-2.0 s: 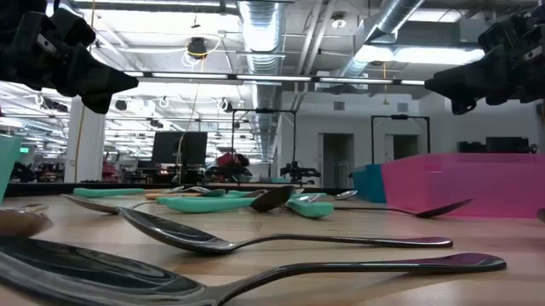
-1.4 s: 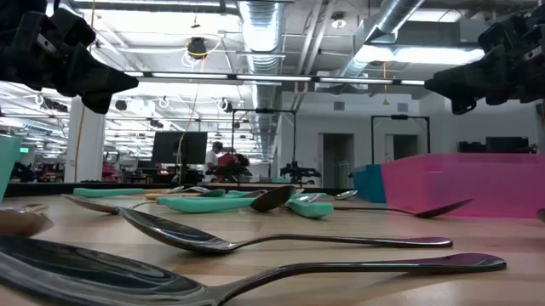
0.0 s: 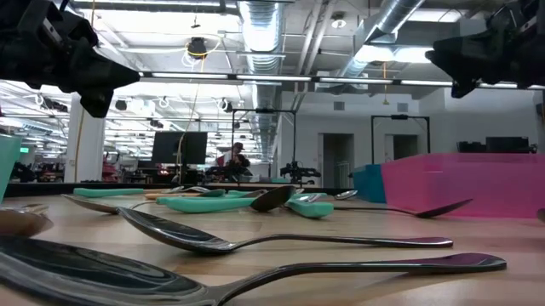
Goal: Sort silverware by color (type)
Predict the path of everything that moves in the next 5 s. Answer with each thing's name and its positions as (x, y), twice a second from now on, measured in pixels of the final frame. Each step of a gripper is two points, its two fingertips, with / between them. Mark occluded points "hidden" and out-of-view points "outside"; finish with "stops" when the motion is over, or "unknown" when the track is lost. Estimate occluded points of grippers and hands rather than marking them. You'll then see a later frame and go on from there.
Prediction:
robot's left gripper: (138, 78)/(138, 78) (141, 59)/(141, 59) (146, 68)/(146, 68) (146, 71)/(146, 71) (141, 39)/(141, 36) (131, 2)/outside outside (149, 1)/outside stops
robot's right gripper: (431, 48)/(424, 57) (428, 42)/(423, 52) (427, 46)/(422, 56) (428, 44)/(422, 54) (436, 2)/(429, 21) outside/(405, 11) (352, 31)/(355, 48) (330, 90)/(336, 100) (316, 120)/(319, 127) (265, 130)/(261, 133) (253, 157)/(247, 158)

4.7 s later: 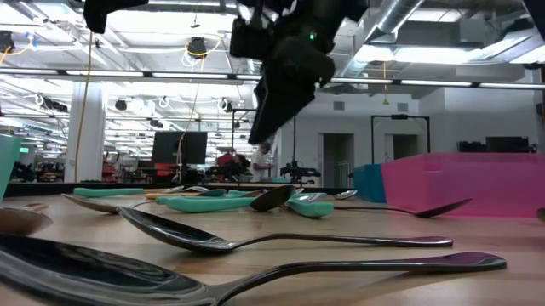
green-handled spoon: (237, 203) (237, 203) (242, 199) (244, 198) (239, 190) (216, 154) (199, 134) (158, 82) (100, 21) (35, 0) hidden
green-handled spoon: (291, 203) (291, 203) (293, 200) (303, 201) (305, 196) (268, 172) (227, 180) (225, 192) (234, 201) stops
all-metal spoon: (135, 205) (135, 205) (129, 204) (123, 203) stops
robot's left gripper: (149, 2)/outside (148, 6)/outside (148, 8)/outside (148, 8)/outside (148, 8)/outside (148, 8)/outside (148, 8)/outside (148, 9)/outside stops
robot's right gripper: (255, 144)/(251, 145) (257, 160)/(251, 161) (273, 208)/(266, 204) (277, 211)/(273, 208) (277, 208)/(276, 207) (243, 163)/(243, 163) (208, 147)/(209, 147) (181, 115)/(182, 114) outside outside outside

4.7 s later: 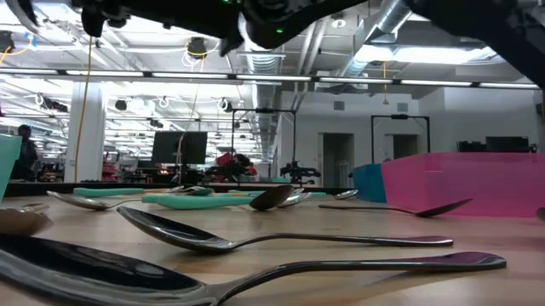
robot's left gripper: (148, 10)/(148, 0) (147, 13)/(148, 4) (147, 17)/(147, 7) (147, 17)/(148, 8) (147, 17)/(148, 8) (146, 18)/(148, 9) (146, 19)/(147, 10) stops
robot's right gripper: outside outside outside outside outside outside outside outside outside outside (5, 48)/(13, 37)

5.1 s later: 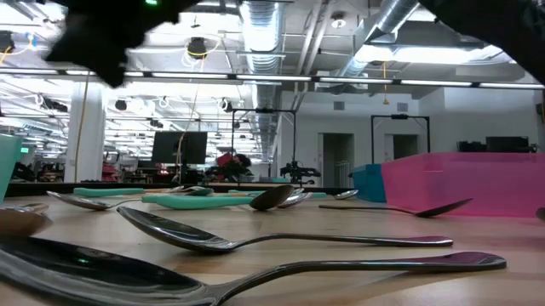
all-metal spoon: (399, 209) (399, 209) (399, 209) (399, 209) (399, 209) (399, 209) (391, 209) (378, 208) (371, 208) stops
robot's right gripper: (49, 58)/(55, 50) (248, 119)/(245, 118) (308, 179)/(304, 179) (381, 176)/(376, 176) (358, 194)/(360, 194) (361, 222)/(364, 218) (357, 220)/(358, 220) (343, 212)/(343, 212) (353, 194)/(354, 194) (375, 200)/(377, 195) (371, 208)/(373, 205)

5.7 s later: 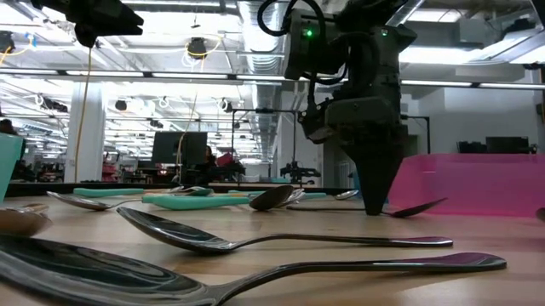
all-metal spoon: (369, 209) (359, 199) (348, 182) (344, 133) (380, 80) (448, 92) (473, 148) hidden hidden hidden hidden
robot's right gripper: (385, 227)/(385, 226) (372, 215)/(372, 215) (358, 186)/(358, 186) (349, 137)/(349, 137) (386, 72)/(386, 72) (449, 97)/(450, 97) (476, 151)/(477, 151) (489, 181)/(489, 182) (495, 189)/(497, 189) (500, 204)/(501, 204) (506, 211)/(510, 209)

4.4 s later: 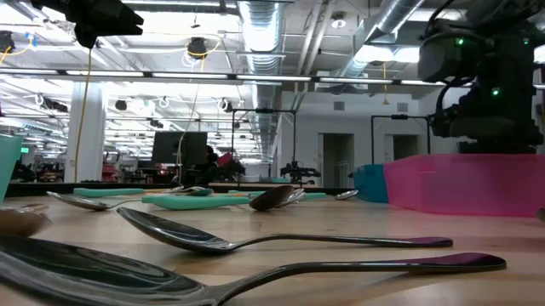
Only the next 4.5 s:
robot's right gripper: (499, 200)/(501, 200) (506, 210)/(509, 209) (498, 200)/(504, 199) (437, 115)/(442, 123) (357, 57)/(357, 72) (303, 120)/(307, 128) (254, 140)/(264, 145) (253, 176)/(265, 176) (255, 199)/(267, 198) (259, 203)/(268, 202)

